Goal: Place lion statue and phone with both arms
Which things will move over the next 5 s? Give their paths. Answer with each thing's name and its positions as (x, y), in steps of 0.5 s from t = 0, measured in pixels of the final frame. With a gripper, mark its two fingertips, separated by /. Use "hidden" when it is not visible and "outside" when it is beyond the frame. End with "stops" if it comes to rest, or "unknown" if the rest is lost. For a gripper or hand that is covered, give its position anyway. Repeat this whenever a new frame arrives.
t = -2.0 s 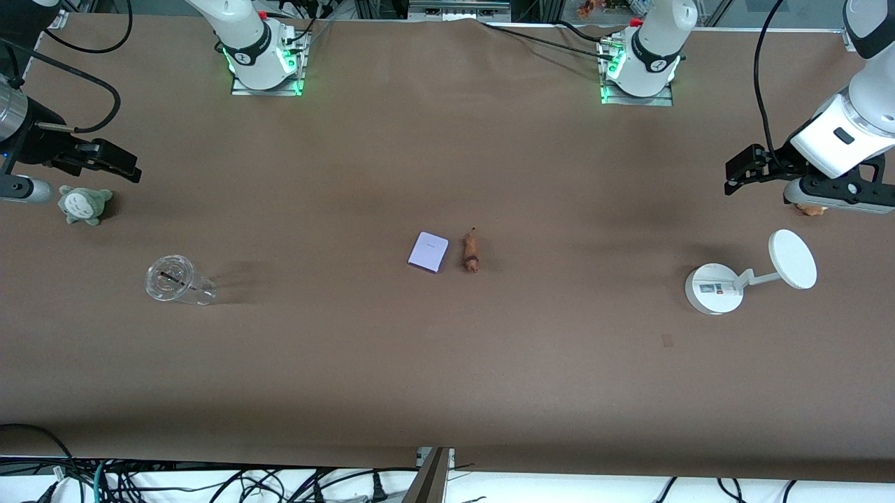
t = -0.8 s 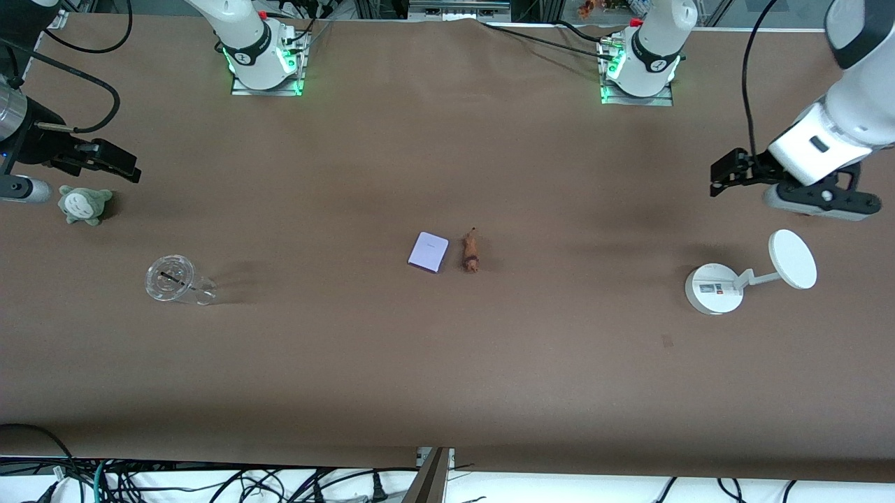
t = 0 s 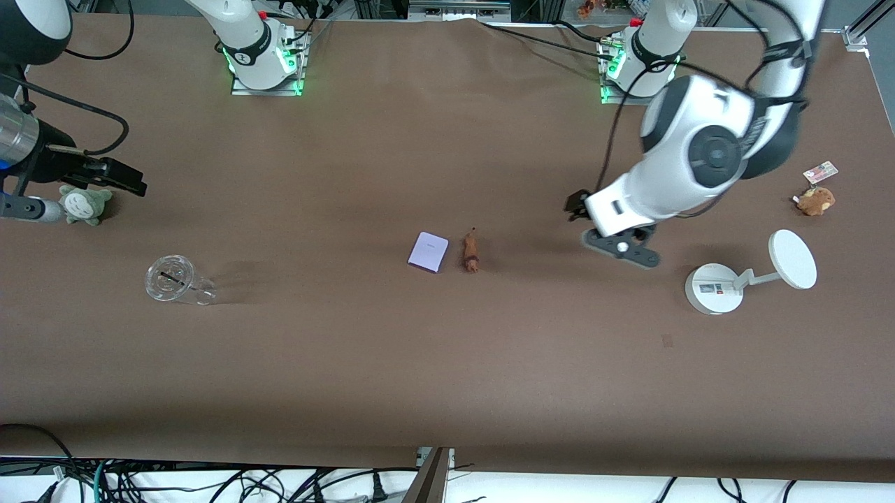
brown lion statue: (471, 251) (471, 251) (471, 251) (471, 251) (471, 251) hidden hidden (691, 265) (685, 267) (676, 269) (670, 271)
robot's left gripper: (574, 216)/(616, 232) (494, 234)/(534, 240) (453, 252)/(490, 254) (446, 253)/(481, 256) (456, 257)/(469, 258) (485, 242)/(500, 243) (599, 236)/(616, 239) (673, 249)/(689, 252) (664, 276)/(679, 279) (660, 275)/(675, 277) (656, 275)/(670, 277)
robot's right gripper: (90, 184)/(142, 191) (103, 197)/(154, 203) (108, 205)/(159, 207) (139, 231)/(189, 233) (216, 256)/(261, 263) (285, 262)/(325, 272) (362, 259)/(397, 274) (411, 244)/(444, 258) stops

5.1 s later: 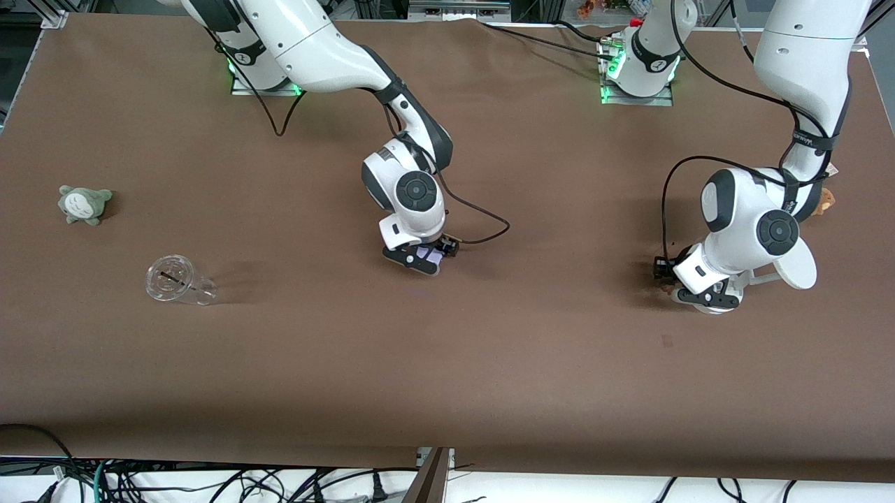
lilac folded phone: (428, 251) (427, 261) (337, 296) (289, 294) (259, 291) stops
robot's left gripper: (655, 275)/(671, 277) (648, 274)/(678, 278) (658, 254)/(696, 261) (681, 229)/(723, 237) (749, 195)/(805, 205) (768, 216)/(827, 218) (770, 181)/(830, 183) (760, 179)/(818, 181) stops
robot's right gripper: (415, 241)/(445, 253) (415, 253)/(444, 263) (320, 281)/(354, 286) (241, 289)/(275, 290) (243, 280)/(275, 280) (243, 278)/(274, 278) (236, 281)/(274, 281) (213, 286)/(256, 285) (132, 266)/(184, 263) (87, 240)/(143, 237) (68, 189)/(122, 186)

